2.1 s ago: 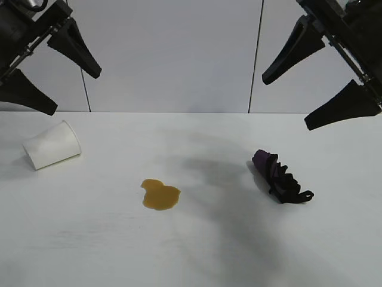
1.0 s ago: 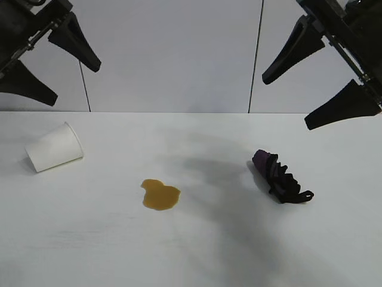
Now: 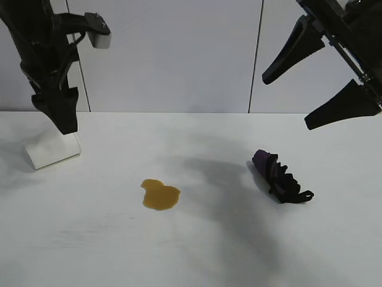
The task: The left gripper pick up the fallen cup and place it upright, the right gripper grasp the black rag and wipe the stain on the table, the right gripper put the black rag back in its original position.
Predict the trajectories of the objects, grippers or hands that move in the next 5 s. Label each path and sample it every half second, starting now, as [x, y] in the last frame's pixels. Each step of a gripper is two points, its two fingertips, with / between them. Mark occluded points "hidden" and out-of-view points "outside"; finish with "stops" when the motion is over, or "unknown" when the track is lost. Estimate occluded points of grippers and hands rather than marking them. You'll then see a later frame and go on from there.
white paper cup: [53, 146] [53, 147] [54, 148] [53, 147] [54, 148] [54, 145] [54, 131] [64, 110] [82, 93] [91, 77] [77, 50]
left gripper: [70, 132]/[67, 117] [76, 138]/[72, 120] [76, 144]/[71, 123] [75, 150]/[69, 129] [77, 160]/[70, 137] [76, 155]/[71, 136] [76, 138]/[71, 121] [85, 111]/[80, 97] [100, 87]/[94, 77] [106, 69]/[99, 59] [92, 41]/[86, 32]

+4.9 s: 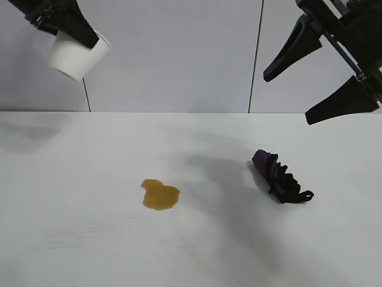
white paper cup: [79, 53] [65, 38] [62, 82] [38, 125] [45, 139] [51, 149] [52, 148] [59, 159] [64, 160] stops
left gripper: [94, 44]/[88, 36] [81, 25]/[75, 17] [76, 69]/[67, 61] [52, 112]/[43, 103] [58, 129]/[47, 117] [63, 138]/[52, 125] [63, 141]/[53, 122] [70, 154]/[58, 133] [71, 158]/[60, 134] [72, 159]/[61, 135] [72, 158]/[58, 141]

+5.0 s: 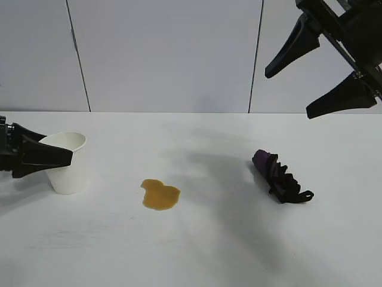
left gripper: [72, 158]/[58, 141] [62, 131]/[48, 121] [13, 29]/[33, 12] outside outside outside outside outside outside outside outside
right gripper: [267, 75]/[309, 115] [267, 75]/[309, 115] [267, 75]/[309, 115] [267, 75]/[309, 115] [267, 76]/[309, 115] [267, 77]/[309, 115] [269, 78]/[310, 117] [270, 81]/[312, 118] [273, 87]/[316, 120] [273, 87]/[316, 120] [288, 109]/[335, 135]

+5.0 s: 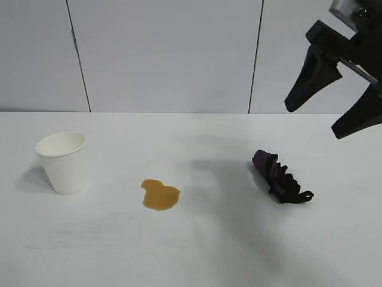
black and purple rag: [279, 178] [279, 178] [279, 178] [279, 178] [279, 178] [279, 178] [278, 178] [253, 159] [174, 176] [168, 189] [164, 202]
right gripper: [288, 109]/[335, 135] [292, 128]/[339, 144] [273, 149]/[316, 157] [256, 166]/[296, 169] [255, 170]/[292, 173] [259, 175]/[283, 178] [268, 175]/[273, 176] [245, 157]/[250, 159] [166, 174]/[171, 175] [159, 186]/[164, 187] [155, 200]/[160, 201]

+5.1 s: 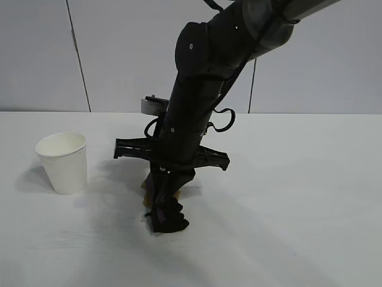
black and purple rag: [165, 204] [158, 202] [146, 195] [157, 194] [173, 189] [167, 174] [119, 166] [137, 172] [156, 175] [185, 173] [176, 179]
right gripper: [155, 203]/[160, 204] [148, 201]/[153, 202] [136, 193]/[141, 194] [149, 193]/[153, 194] [166, 187]/[171, 188] [162, 170]/[167, 171] [113, 162]/[118, 163] [132, 171]/[137, 173] [152, 178]/[157, 179] [180, 172]/[185, 173] [170, 177]/[175, 177]

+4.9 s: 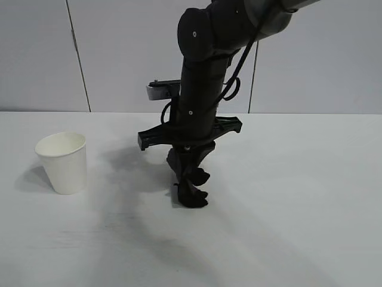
black and purple rag: [189, 178] [138, 180] [145, 181] [168, 184] [204, 181] [208, 186] [205, 190] [204, 193] stops
right gripper: [183, 176]/[187, 177] [131, 178]/[136, 179] [139, 181]/[144, 182] [163, 184]/[168, 185] [199, 176]/[204, 177] [203, 179]/[207, 180] [195, 179]/[209, 179] [181, 171]/[221, 170] [180, 118]/[232, 120] outside outside

